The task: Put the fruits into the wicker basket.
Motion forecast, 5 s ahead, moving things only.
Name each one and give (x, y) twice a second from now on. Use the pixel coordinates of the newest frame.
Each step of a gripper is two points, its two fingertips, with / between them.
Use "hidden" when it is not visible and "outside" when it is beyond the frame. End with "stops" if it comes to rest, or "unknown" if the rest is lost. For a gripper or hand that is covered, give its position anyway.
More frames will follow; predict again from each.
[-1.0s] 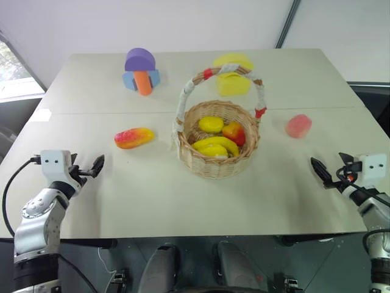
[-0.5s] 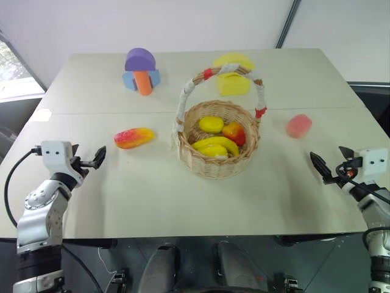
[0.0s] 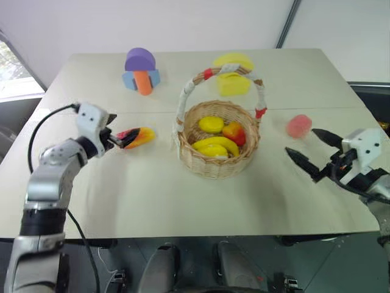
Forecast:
red-yellow mango: (134, 138) (134, 138) (135, 138) (144, 132) (212, 128) (229, 150) stops
pink peach: (299, 126) (299, 126) (299, 126) (299, 126) (299, 126) (299, 126) (299, 126) (308, 118) (277, 122) (238, 125) (214, 126)
left gripper: (117, 115)/(140, 128) (132, 117)/(147, 136) (134, 127)/(145, 143) (140, 124)/(154, 139) (204, 120)/(219, 139) (218, 109)/(234, 135) (208, 125)/(224, 152) (205, 125)/(221, 153) (193, 128)/(209, 153) (184, 129)/(199, 153) (183, 130)/(198, 154)
right gripper: (285, 147)/(311, 129) (243, 172)/(258, 140) (237, 173)/(252, 140) (247, 163)/(264, 133) (266, 153)/(286, 129) (284, 126)/(312, 118) (288, 122)/(310, 117) (296, 120)/(318, 117) (280, 131)/(304, 120) (260, 140)/(281, 121) (251, 131)/(271, 116)

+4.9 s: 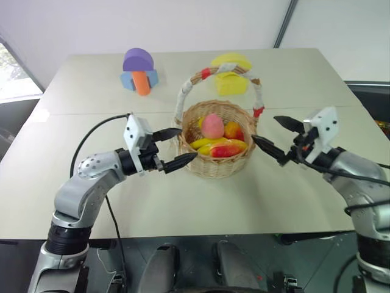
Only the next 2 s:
red-yellow mango: (227, 149) (229, 143) (295, 121) (320, 118) (321, 119)
pink peach: (213, 126) (218, 123) (286, 103) (310, 103) (311, 103)
wicker basket: (219, 131) (222, 125) (301, 107) (327, 107) (328, 107)
yellow lemon: (211, 125) (214, 122) (303, 107) (331, 109) (331, 110)
red-orange pear: (234, 134) (237, 132) (317, 121) (342, 124) (342, 124)
yellow bananas: (215, 148) (216, 143) (288, 121) (314, 120) (315, 120)
left gripper: (182, 130)/(198, 154) (185, 132)/(200, 155) (189, 133)/(204, 157) (183, 132)/(199, 154) (142, 142)/(160, 156)
right gripper: (251, 136)/(273, 117) (253, 114)/(263, 110) (338, 107)/(350, 104) (361, 110)/(380, 110) (307, 145)/(327, 137)

